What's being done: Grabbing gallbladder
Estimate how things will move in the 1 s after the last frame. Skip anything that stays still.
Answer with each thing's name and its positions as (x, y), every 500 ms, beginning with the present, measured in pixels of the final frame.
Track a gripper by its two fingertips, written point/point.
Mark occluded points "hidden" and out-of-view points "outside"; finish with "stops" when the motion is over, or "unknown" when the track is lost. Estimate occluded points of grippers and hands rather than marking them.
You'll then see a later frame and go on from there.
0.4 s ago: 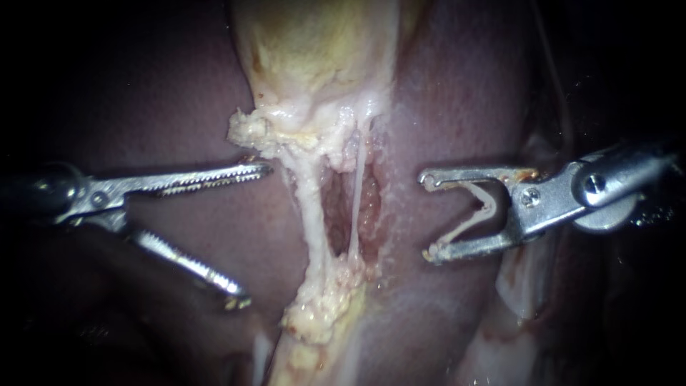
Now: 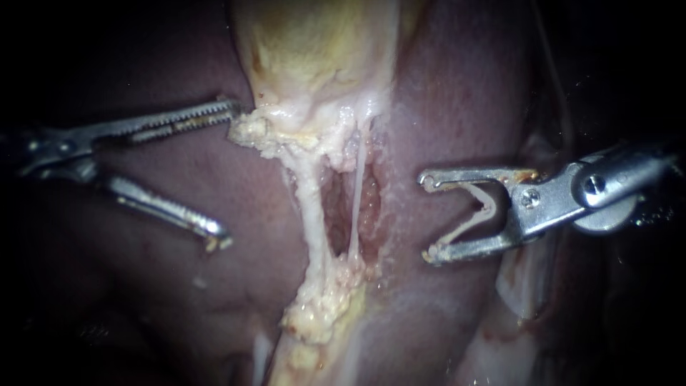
left gripper: (239, 107)/(227, 241) (274, 86)/(285, 140) (262, 90)/(268, 111)

